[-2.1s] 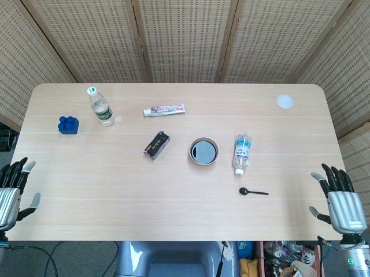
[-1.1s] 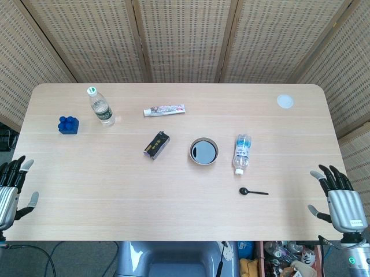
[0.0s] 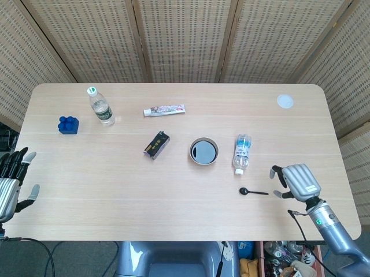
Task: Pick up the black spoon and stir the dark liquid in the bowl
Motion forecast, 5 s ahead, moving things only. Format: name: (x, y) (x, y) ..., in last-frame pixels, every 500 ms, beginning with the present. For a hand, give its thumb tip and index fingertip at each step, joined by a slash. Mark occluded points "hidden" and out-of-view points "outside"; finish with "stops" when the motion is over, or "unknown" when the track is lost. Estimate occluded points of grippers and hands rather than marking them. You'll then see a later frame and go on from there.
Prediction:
left robot hand: (38, 185)/(35, 153) (39, 186)/(37, 154) (40, 186)/(39, 154) stops
right robot hand: (275, 192)/(271, 177) (273, 192)/(270, 179) (274, 193)/(272, 181) (272, 192)/(271, 186) (266, 193)/(266, 188) (265, 194)/(265, 190) (266, 196)/(266, 191) (266, 195)/(266, 191) (266, 195)/(266, 190) (265, 192)/(265, 188) (265, 187)/(264, 182)

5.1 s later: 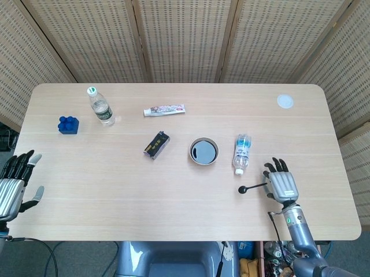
black spoon: (252, 187) (242, 166) (231, 151) (223, 143) (210, 143) (200, 145) (199, 145) (202, 147) (203, 151) stops
left robot hand: (42, 187)/(40, 155) (44, 187)/(43, 155) (43, 188)/(42, 156) (42, 189)/(40, 157) (39, 191)/(36, 160) (37, 193)/(33, 161) (37, 194)/(33, 163) (38, 195)/(34, 164) stops
right robot hand: (265, 186)/(264, 181) (256, 163)/(254, 158) (246, 147)/(243, 142) (237, 139)/(234, 134) (220, 139)/(217, 134) (208, 141)/(205, 136) (206, 141)/(203, 137) (207, 142)/(204, 138) (206, 146)/(202, 142) stops

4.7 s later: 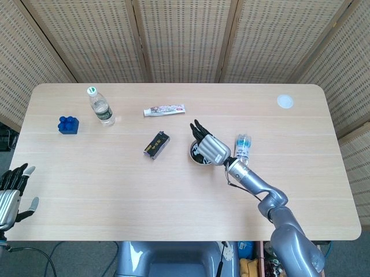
right robot hand: (203, 151)/(199, 147) (205, 146)/(202, 142) (204, 145)/(201, 141) (201, 148)/(197, 144) (203, 149)/(199, 145) (203, 146)/(199, 142) (201, 147)/(198, 143) (207, 147)/(203, 143) (206, 144)/(203, 140) (202, 147)/(199, 143) (207, 149)/(204, 145)

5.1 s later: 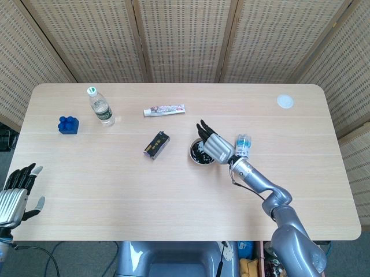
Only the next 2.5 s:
right robot hand: (209, 149)/(205, 145) (210, 151)/(202, 142) (217, 148)/(206, 133) (235, 146)/(228, 127) (271, 156)/(269, 136) (298, 177)/(298, 156)

